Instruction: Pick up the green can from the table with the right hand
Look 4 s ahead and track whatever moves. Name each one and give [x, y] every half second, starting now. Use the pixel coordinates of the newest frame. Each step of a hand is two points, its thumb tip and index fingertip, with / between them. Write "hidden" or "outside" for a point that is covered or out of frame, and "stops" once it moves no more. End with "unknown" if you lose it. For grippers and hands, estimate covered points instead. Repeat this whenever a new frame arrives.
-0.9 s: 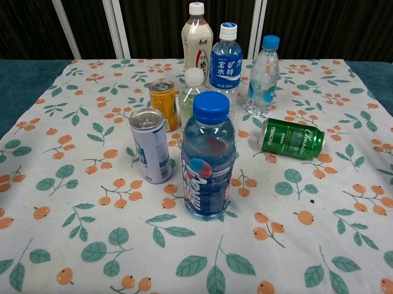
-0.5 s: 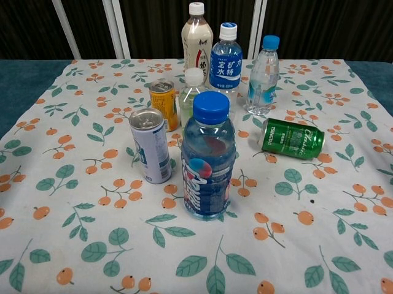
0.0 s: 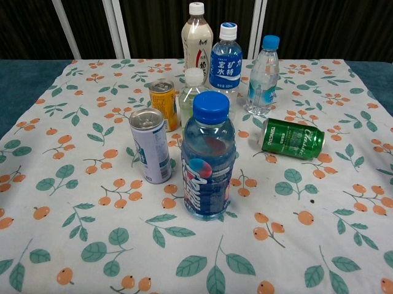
green can: [292, 139] [292, 139] [292, 139] [292, 139] [292, 139] [292, 140] [292, 140] [293, 134] [324, 98]
right robot hand: outside outside [357, 150]/[327, 80] [305, 159]/[280, 99] [296, 158]/[275, 107] [289, 158]/[274, 117] [285, 156]/[275, 122] [286, 150]/[279, 115] [316, 109]/[314, 78]

